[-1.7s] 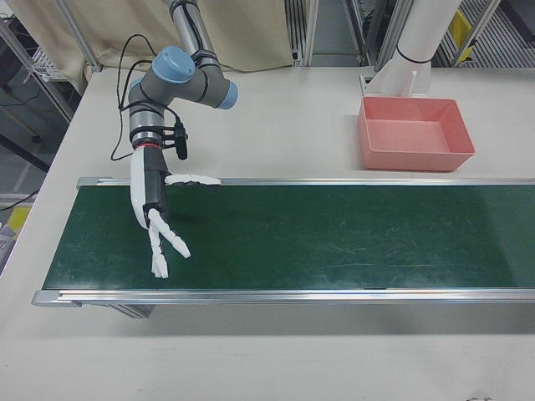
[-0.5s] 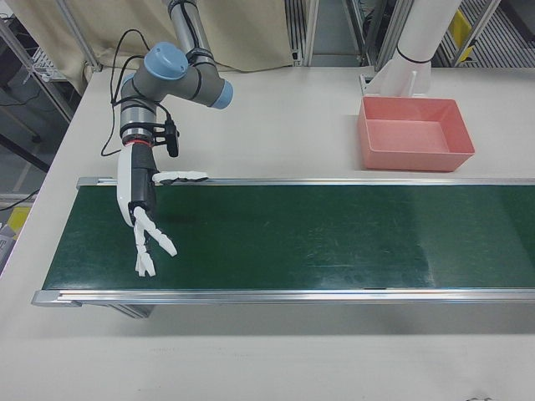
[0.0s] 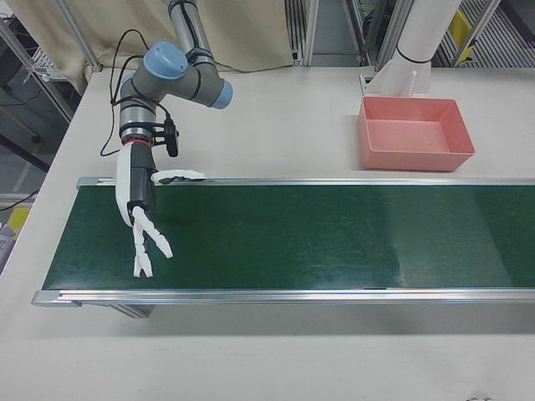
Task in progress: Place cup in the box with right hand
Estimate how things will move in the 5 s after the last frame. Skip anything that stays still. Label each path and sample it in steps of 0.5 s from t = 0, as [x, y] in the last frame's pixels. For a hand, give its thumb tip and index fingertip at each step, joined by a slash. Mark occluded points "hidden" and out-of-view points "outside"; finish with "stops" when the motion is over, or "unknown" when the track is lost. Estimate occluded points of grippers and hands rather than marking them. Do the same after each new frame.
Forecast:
white five-fingered robot hand: [204, 176]/[171, 256] [204, 174]/[169, 256] [203, 173]/[168, 256] [202, 174]/[167, 256] [202, 174]/[166, 256] [202, 176]/[166, 256] [205, 176]/[169, 257] [209, 175]/[174, 259] [215, 174]/[183, 260] [237, 177]/[211, 263] [259, 180]/[238, 266]

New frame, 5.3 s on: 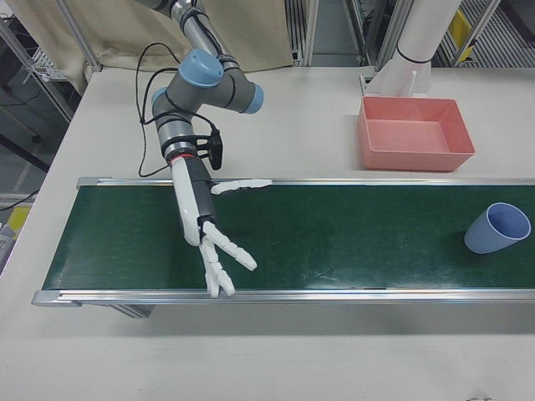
blue plastic cup: [497, 228] [464, 228] [431, 227] [398, 227] [364, 227] [330, 227] [317, 218] [317, 202] [349, 167] [420, 108] [436, 90]
white five-fingered robot hand: [271, 182]/[254, 267] [292, 184]/[277, 267] [312, 185]/[301, 267] [327, 187]/[317, 268] [327, 190]/[316, 268] [326, 191]/[315, 268] [322, 186]/[323, 252] [315, 177]/[336, 225] [339, 148]/[377, 181] [407, 95]/[451, 116] [427, 74]/[465, 93]

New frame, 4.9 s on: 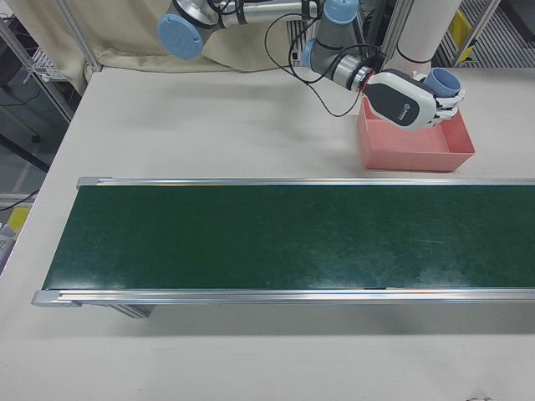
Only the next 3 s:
blue plastic cup: [438, 87] [429, 105] [419, 123] [411, 140] [414, 144] [418, 147] [419, 150]
white five-fingered robot hand: [426, 75]/[464, 91] [431, 68]/[467, 99] [435, 61]/[471, 108] [437, 56]/[470, 118] [383, 91]/[394, 167] [330, 125]/[319, 213] [290, 147]/[260, 224]

